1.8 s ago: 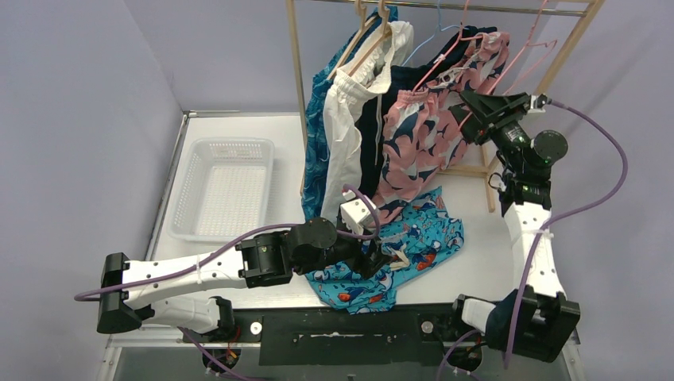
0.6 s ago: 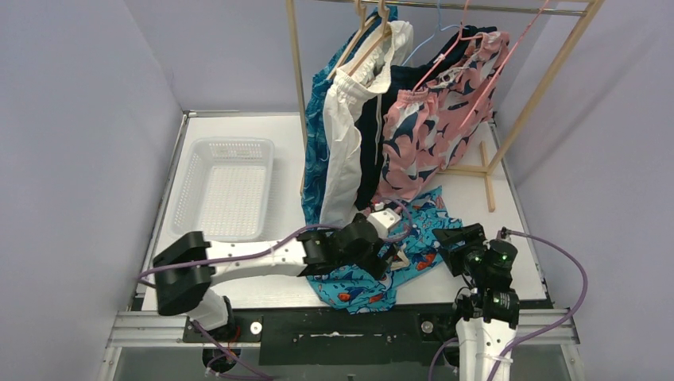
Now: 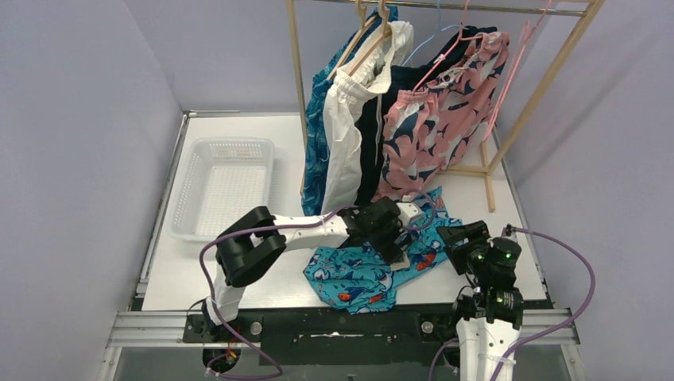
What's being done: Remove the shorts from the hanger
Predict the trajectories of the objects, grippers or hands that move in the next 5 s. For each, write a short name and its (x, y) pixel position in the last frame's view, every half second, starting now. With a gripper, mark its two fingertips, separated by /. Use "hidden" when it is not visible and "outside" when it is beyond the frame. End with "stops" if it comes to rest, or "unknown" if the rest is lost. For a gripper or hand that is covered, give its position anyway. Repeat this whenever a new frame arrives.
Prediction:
blue shark-print shorts: (384, 256) (377, 265) (360, 281) (333, 266) (304, 244) (274, 221) (247, 162) (224, 134) (220, 169) (233, 184) (236, 191)
robot's left gripper: (383, 235)/(397, 255) (388, 257)/(388, 257) (369, 259)/(370, 260) (340, 249)/(340, 249) (271, 211)/(271, 211) (252, 189)/(252, 189) (208, 116)/(208, 116) (158, 60)/(158, 60) (212, 139)/(212, 139) (220, 158)/(220, 158) (229, 176)/(231, 176)

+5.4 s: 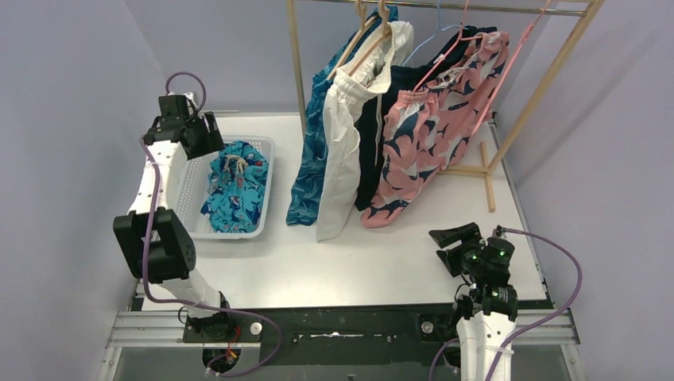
pink patterned shorts: (434, 128) (434, 128) (434, 128) (434, 128) (434, 128) (434, 128) (434, 128) (434, 128) (434, 128) (441, 138) (445, 145)
pink wire hanger: (453, 56) (453, 56) (453, 56) (453, 56) (453, 56) (453, 56) (453, 56) (453, 56) (453, 56) (463, 58) (470, 58)
robot's left gripper: (205, 152)/(223, 147) (246, 189)/(258, 182) (227, 162)/(245, 157) (232, 202)/(249, 197) (238, 212)/(254, 206) (237, 211)/(254, 205) (238, 212)/(255, 206) stops
robot's right gripper: (432, 232)/(437, 249) (432, 233)/(438, 250) (432, 228)/(442, 247) (418, 234)/(431, 252) (428, 222)/(446, 233) (404, 222)/(427, 228) (384, 172)/(417, 175) (400, 102)/(433, 111) (398, 89)/(426, 101) (429, 99)/(449, 109) (453, 98)/(479, 113)

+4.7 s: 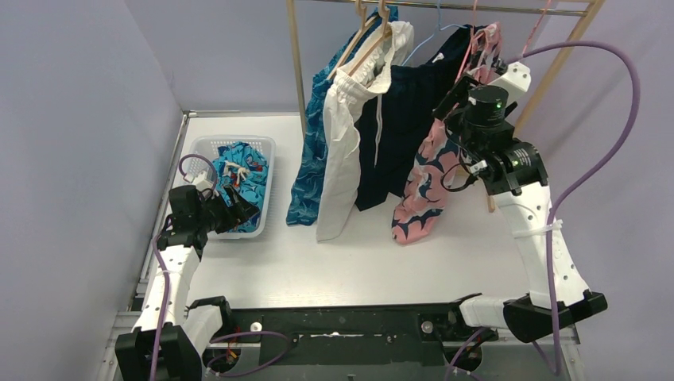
pink patterned shorts: (445, 144) (445, 145) (447, 145) (451, 146) (453, 146) (456, 147) (454, 157) (451, 168) (449, 178) (447, 189) (445, 200)
pink wire hanger: (470, 59) (470, 56) (472, 56) (476, 57) (479, 59) (481, 60) (476, 79) (468, 101) (460, 123) (452, 150) (444, 177)
robot's left gripper: (241, 215)/(257, 208) (242, 215)/(258, 209) (242, 216)/(258, 209) (242, 216)/(258, 209) (243, 217)/(258, 210) (243, 217)/(258, 210) (243, 217)/(259, 210) (243, 216)/(259, 209) (243, 214)/(259, 208) (270, 219)/(286, 216) (342, 237)/(362, 244)
robot's right gripper: (447, 101)/(470, 113) (435, 97)/(459, 110) (453, 88)/(454, 88) (459, 87)/(461, 87) (467, 84)/(468, 85) (469, 77)/(469, 77) (473, 71)/(474, 71) (461, 107)/(462, 107) (448, 142)/(448, 143) (433, 194)/(433, 194) (424, 198)/(425, 199)

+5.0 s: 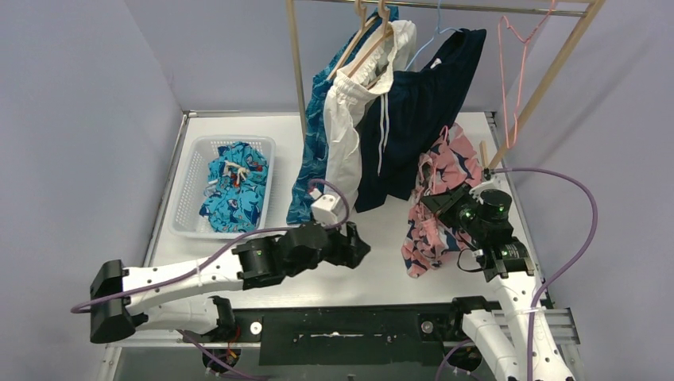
pink patterned shorts: (444, 201) (444, 201) (451, 205) (444, 207) (434, 208) (419, 207) (403, 205) (406, 219) (411, 233) stops
pink wire hanger: (443, 179) (443, 179) (451, 179) (446, 186) (439, 187) (428, 179) (416, 171) (422, 181) (428, 192) stops
robot's left gripper: (347, 236)/(366, 244) (410, 224)/(429, 236) (426, 240)/(427, 241) (402, 239)/(402, 239) (383, 247)/(383, 247) (376, 243)/(376, 243) (347, 221)/(347, 221) (335, 216)/(335, 216) (329, 206)/(339, 213) (344, 210)/(358, 220) (359, 217)/(359, 217)
robot's right gripper: (424, 199)/(424, 199) (422, 199)/(422, 199) (424, 198)/(424, 198) (417, 191)/(426, 201) (417, 191)/(422, 200) (407, 193)/(407, 193) (387, 163)/(387, 163) (378, 167)/(378, 167) (396, 179)/(396, 180) (400, 189)/(400, 190) (395, 191)/(396, 191)

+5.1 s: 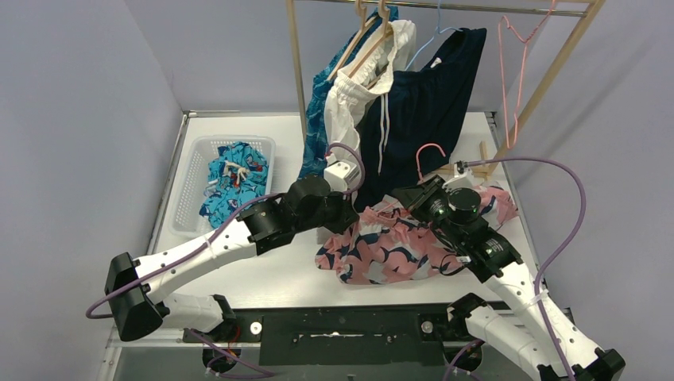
pink wire hanger: (425, 196) (428, 194) (430, 192) (428, 191) (428, 196) (425, 199) (421, 197) (419, 196) (412, 189) (400, 195) (399, 196)
robot's left gripper: (357, 215)/(357, 215) (357, 217)/(364, 222) (355, 216)/(355, 216) (338, 213)/(338, 213) (343, 236)/(343, 236) (330, 231)/(330, 231) (333, 230)/(348, 241) (349, 221)/(358, 229) (356, 229)/(356, 229) (343, 228)/(343, 228) (342, 230)/(342, 230)
robot's right gripper: (396, 190)/(396, 191) (399, 185)/(399, 186) (401, 185)/(401, 185) (409, 179)/(409, 180) (417, 182)/(417, 182) (404, 186)/(405, 186) (403, 186)/(404, 186) (397, 186)/(398, 186) (400, 179)/(404, 183) (407, 185)/(423, 197) (414, 201)/(431, 212)

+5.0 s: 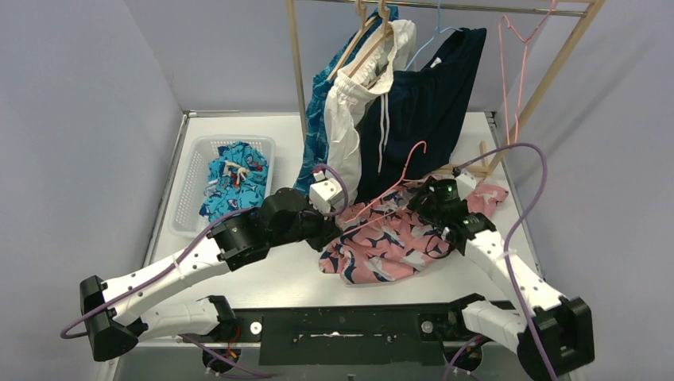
pink wire hanger: (399, 196) (392, 200) (386, 193) (399, 173) (411, 158) (416, 160) (418, 168) (419, 141) (421, 113) (430, 107) (451, 81)
robot's left gripper: (342, 230)/(342, 230) (335, 232)/(335, 232) (321, 226)/(321, 226) (339, 217)/(339, 217) (353, 200)/(353, 200) (362, 200)/(362, 200) (364, 201)/(364, 201) (363, 205)/(363, 205) (362, 207)/(374, 220) (356, 210)/(369, 226) (356, 213)/(370, 229)
robot's right gripper: (415, 201)/(431, 212) (435, 209)/(437, 211) (436, 230)/(439, 232) (434, 211)/(443, 225) (431, 179)/(435, 186) (366, 189)/(370, 192) (361, 184)/(363, 187) (358, 190)/(358, 190) (369, 175)/(370, 176) (375, 163)/(375, 163) (397, 123)/(397, 124)

